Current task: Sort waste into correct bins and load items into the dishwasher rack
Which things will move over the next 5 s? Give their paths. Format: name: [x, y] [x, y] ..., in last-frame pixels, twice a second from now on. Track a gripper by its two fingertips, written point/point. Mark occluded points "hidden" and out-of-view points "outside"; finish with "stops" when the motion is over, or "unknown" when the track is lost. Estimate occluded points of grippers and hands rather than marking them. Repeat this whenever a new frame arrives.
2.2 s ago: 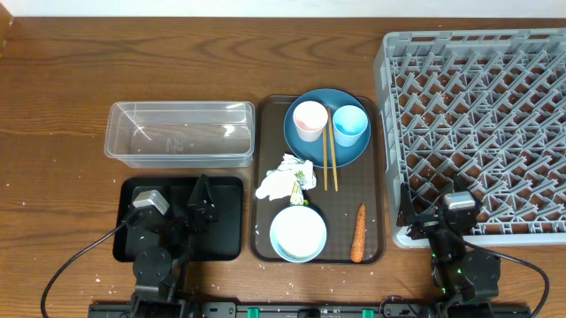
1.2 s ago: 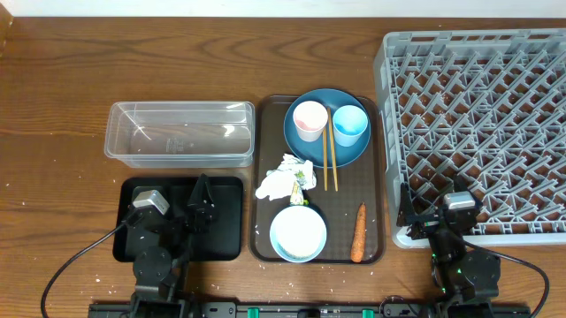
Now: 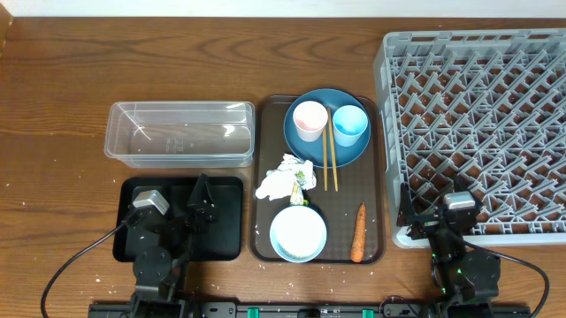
robot's left gripper: [169, 184]/[203, 176] [169, 184]/[203, 176] [169, 184]/[203, 176] [169, 184]/[204, 176] [169, 184]/[203, 176] [169, 184]/[204, 176] [169, 184]/[204, 176] [169, 182]/[203, 174] [172, 201]/[212, 195] [165, 207]/[211, 197] [180, 207]/[226, 202]

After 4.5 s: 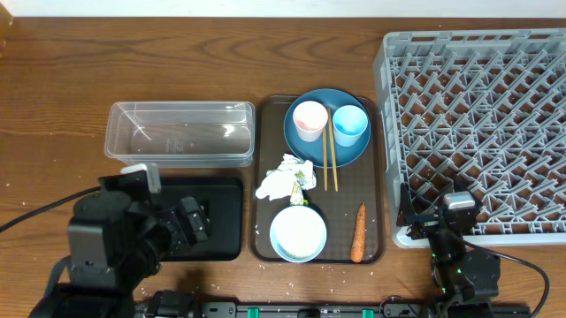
robot's left gripper: [165, 207]/[211, 197] [180, 207]/[226, 202] [214, 203]/[261, 203] [243, 195]/[281, 196] [263, 205]/[287, 207] [260, 199]/[283, 202] [272, 193]/[299, 195] [285, 189]/[308, 193] [296, 192]/[297, 192] [286, 172]/[287, 172] [197, 127]/[198, 127]

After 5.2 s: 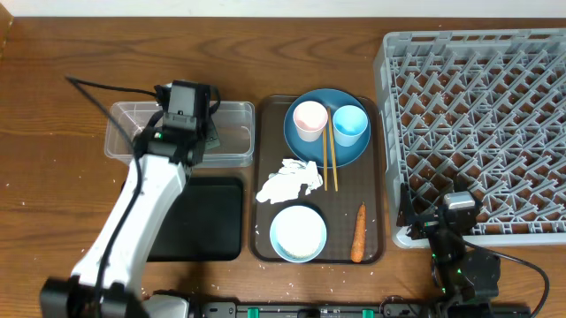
white wadded napkin: [279, 187] [279, 187] [279, 187] hidden hidden hidden hidden hidden hidden [218, 140] [218, 140]
robot's left gripper: [188, 132]/[190, 131] [181, 133]/[205, 125] [262, 166]/[286, 169] [279, 185]/[302, 192] [289, 194]/[289, 195] [288, 166]/[289, 166] [225, 121]/[228, 121] [206, 129]/[232, 128] [258, 143]/[285, 147] [299, 183]/[323, 191] [296, 184]/[320, 192]

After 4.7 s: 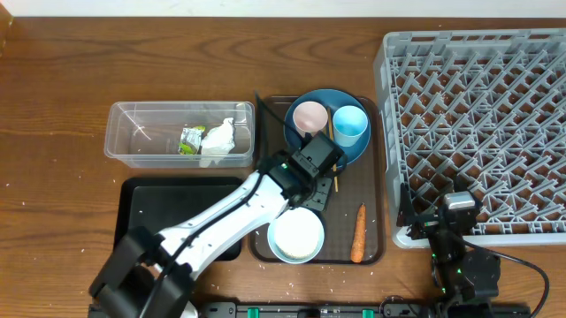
white crumpled paper: hidden hidden hidden hidden hidden [295, 168] [289, 164] [258, 143] [227, 122] [192, 116] [199, 130]
robot's left gripper: [299, 186]/[323, 193] [297, 181]/[320, 189] [300, 177]/[322, 183] [302, 185]/[310, 187] [301, 187]/[303, 188] [294, 180]/[313, 183] [294, 186]/[307, 188] [292, 183]/[293, 183] [263, 149]/[264, 149] [211, 136]/[212, 135] [203, 138]/[229, 132]

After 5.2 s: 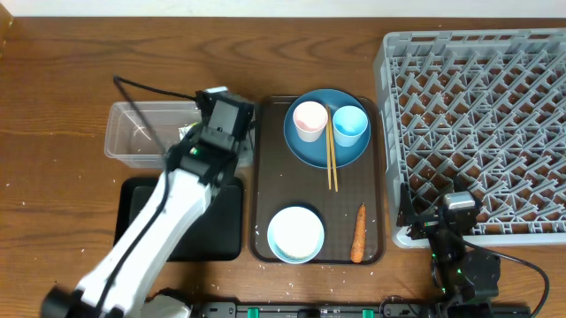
light blue bowl: [295, 235] [295, 235] [295, 235] [294, 234] [293, 233] [292, 232] [292, 232] [285, 227] [269, 213] [253, 200] [217, 202]
white rice: [296, 234] [296, 234] [296, 234] [295, 233] [294, 233] [293, 232] [293, 232] [293, 232] hidden hidden [215, 204]
robot's left gripper: [213, 135]/[240, 130] [277, 199]/[303, 206] [306, 242]/[329, 256] [309, 248]/[321, 255] [311, 245]/[315, 247] [311, 240]/[321, 246] [312, 240]/[320, 245] [316, 242]/[316, 243] [317, 236]/[317, 236] [283, 204]/[284, 204] [230, 195]/[232, 195]

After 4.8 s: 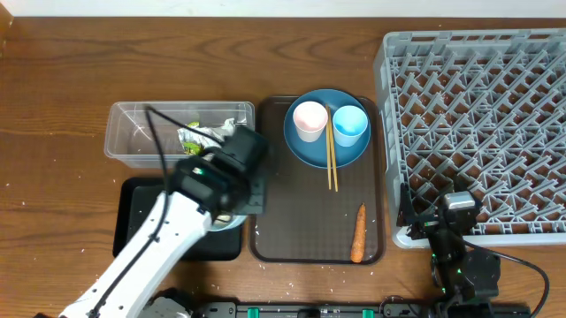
light blue bowl: [220, 202] [212, 202] [204, 202] [191, 198] [192, 202] [195, 198] [198, 196] [195, 188] [195, 188] [193, 184] [194, 193]
white rice: [219, 204] [208, 205] [197, 205] [182, 205] [179, 222] [182, 229] [186, 228] stops
robot's left gripper: [245, 200]/[246, 200] [226, 201]/[227, 201] [224, 197]/[224, 197] [190, 184]/[191, 184] [188, 192]/[188, 192] [187, 185]/[187, 185] [189, 186]/[189, 186] [184, 177]/[184, 176] [184, 178]/[184, 177] [182, 175]/[182, 174] [186, 183]/[186, 182]

